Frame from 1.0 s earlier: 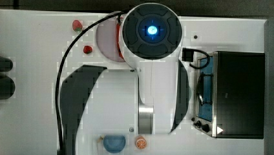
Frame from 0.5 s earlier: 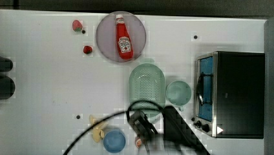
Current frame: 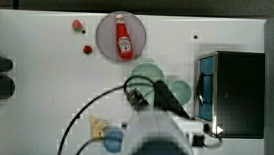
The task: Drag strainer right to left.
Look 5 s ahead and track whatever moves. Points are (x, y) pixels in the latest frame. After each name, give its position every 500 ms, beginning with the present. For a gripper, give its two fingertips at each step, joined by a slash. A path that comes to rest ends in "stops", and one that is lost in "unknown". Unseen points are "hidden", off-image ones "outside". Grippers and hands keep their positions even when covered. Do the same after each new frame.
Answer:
green oval strainer: (147, 90) (147, 90) (147, 90) (145, 91) (139, 95) (138, 95) (121, 90) (101, 90) (88, 89) (78, 87) (67, 89)
gripper: (157, 126)/(139, 100) (147, 117)/(139, 98) (145, 101)/(142, 82) (139, 96)/(138, 79) (134, 105)/(132, 89) (126, 105)/(125, 88) (108, 102)/(108, 85) (90, 100)/(90, 83) (73, 101)/(73, 83) (65, 97)/(66, 80) (53, 102)/(54, 85)

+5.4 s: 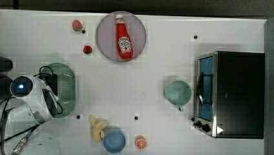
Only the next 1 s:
gripper: (49, 101)/(50, 84) (53, 102)/(51, 85) (63, 78)/(53, 55)

